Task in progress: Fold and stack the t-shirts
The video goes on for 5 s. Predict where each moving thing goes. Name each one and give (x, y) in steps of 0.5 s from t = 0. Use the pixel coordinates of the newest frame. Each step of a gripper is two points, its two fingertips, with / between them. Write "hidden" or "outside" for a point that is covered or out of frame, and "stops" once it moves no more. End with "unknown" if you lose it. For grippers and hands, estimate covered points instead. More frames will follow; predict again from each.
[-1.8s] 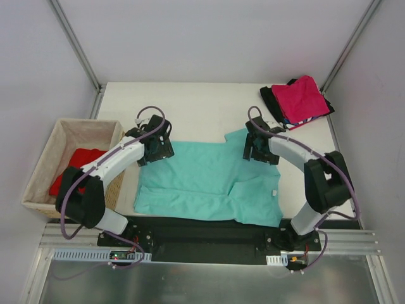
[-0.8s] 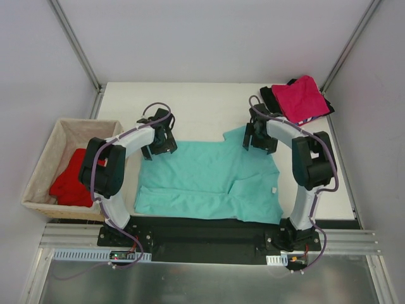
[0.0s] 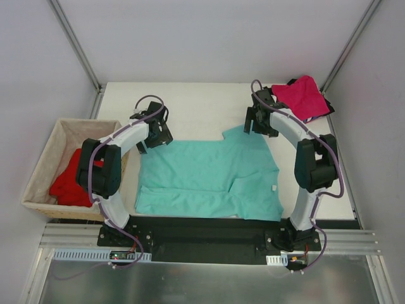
robot's left gripper: (146, 151)/(165, 144) (142, 142)/(160, 132) (145, 140)/(161, 132) (141, 142)/(154, 135) (144, 141)/(150, 138) (144, 141)/(148, 139) stops
robot's right gripper: (250, 133)/(270, 136) (249, 128)/(268, 131) (248, 126)/(267, 129) (247, 126)/(266, 129) (247, 126)/(266, 129) (247, 127)/(265, 130) (246, 128)/(264, 131) (244, 128)/(262, 131) (246, 119)/(263, 122) (248, 115)/(263, 120) (247, 117)/(259, 122)

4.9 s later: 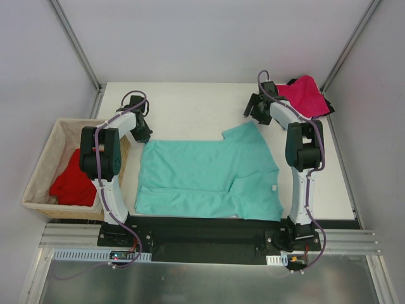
robot's left gripper: (147, 142)/(147, 142) (147, 142)/(147, 142) (147, 142)/(147, 142) (147, 142)/(147, 142) (147, 142)/(147, 142) (147, 142)/(147, 142) (147, 142)/(147, 142) (146, 137)/(147, 137) (144, 140)/(145, 140) (141, 147)/(141, 147) (139, 149)/(139, 149)
robot's right gripper: (246, 116)/(259, 122) (250, 119)/(258, 123) (250, 120)/(256, 123) (250, 119)/(254, 121) (251, 120)/(255, 122) (252, 122)/(254, 123) (254, 123)/(254, 123) (253, 126)/(253, 126) (262, 125)/(262, 125) (270, 134)/(270, 134) (274, 146)/(274, 146)

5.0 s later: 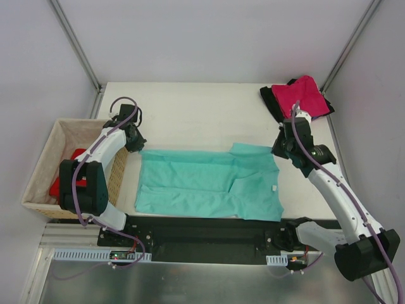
robot's left gripper: (139, 149)/(139, 149) (138, 153)/(138, 152) (137, 160)/(138, 159) (137, 163)/(138, 163) (138, 165)/(138, 165) (139, 167)/(139, 166) (140, 168)/(141, 168) (135, 182)/(154, 172) (137, 178)/(155, 169) (143, 165)/(162, 157) (145, 167)/(164, 160)
robot's right gripper: (274, 147)/(274, 147) (272, 156)/(272, 156) (272, 163)/(272, 163) (271, 172)/(271, 172) (270, 180)/(270, 180) (269, 184)/(269, 184) (268, 184)/(268, 184) (261, 184)/(277, 187) (258, 167)/(281, 170) (247, 164)/(267, 166) (244, 166)/(263, 168)

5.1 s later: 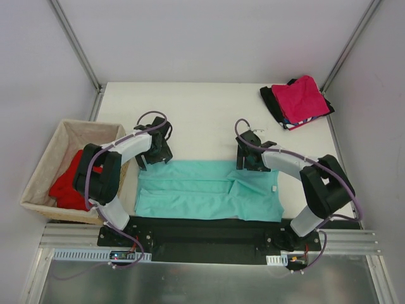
teal t-shirt: (209, 190) (209, 183) (210, 177) (211, 171) stops
robot's left gripper: (145, 169)/(164, 162) (148, 164)/(166, 158) (147, 154)/(165, 147) (146, 136)/(164, 131) (148, 126)/(167, 119) (146, 141)/(166, 135) stops
robot's right gripper: (243, 167)/(262, 168) (243, 162)/(262, 164) (244, 151)/(262, 154) (245, 138)/(262, 141) (243, 124)/(262, 125) (239, 144)/(253, 143) (248, 146)/(261, 147) (252, 153)/(265, 154) (252, 159)/(263, 160) (254, 160)/(258, 160) (252, 160)/(263, 160)

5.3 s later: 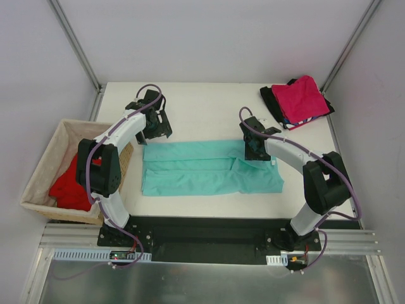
robot's left gripper: (147, 143)/(166, 137) (147, 143)/(167, 137) (147, 143)/(167, 137) (147, 143)/(167, 137) (147, 144)/(167, 138) (149, 145)/(169, 139) (184, 129)/(203, 127) (216, 146)/(232, 145) (231, 146)/(245, 145) (230, 153)/(243, 151) (231, 154)/(239, 153)
robot's right gripper: (252, 159)/(263, 159) (252, 163)/(262, 163) (252, 165)/(261, 165) (255, 164)/(258, 164) (255, 163)/(256, 163) (245, 173)/(259, 172) (252, 161)/(269, 160) (262, 158)/(280, 159) (264, 162)/(281, 162) stops

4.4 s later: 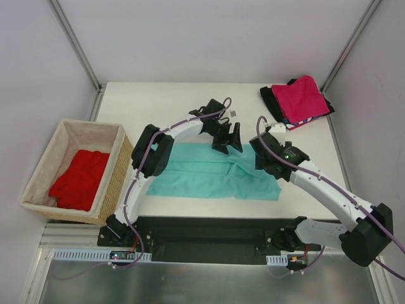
robot's left gripper: (229, 153)/(243, 151) (231, 154)/(240, 153) (228, 157)/(233, 156) (228, 158)/(231, 157) (230, 157)/(230, 157) (232, 149)/(232, 149) (228, 161)/(228, 161) (220, 161)/(233, 159) (197, 154)/(211, 149) (188, 154)/(202, 148) (185, 149)/(199, 144)
robot's right gripper: (264, 162)/(281, 163) (265, 162)/(281, 163) (264, 163)/(280, 164) (264, 164)/(280, 164) (263, 164)/(279, 164) (263, 164)/(278, 164) (261, 164)/(277, 165) (256, 164)/(273, 164) (253, 157)/(268, 158) (248, 152)/(263, 154) (250, 153)/(264, 156)

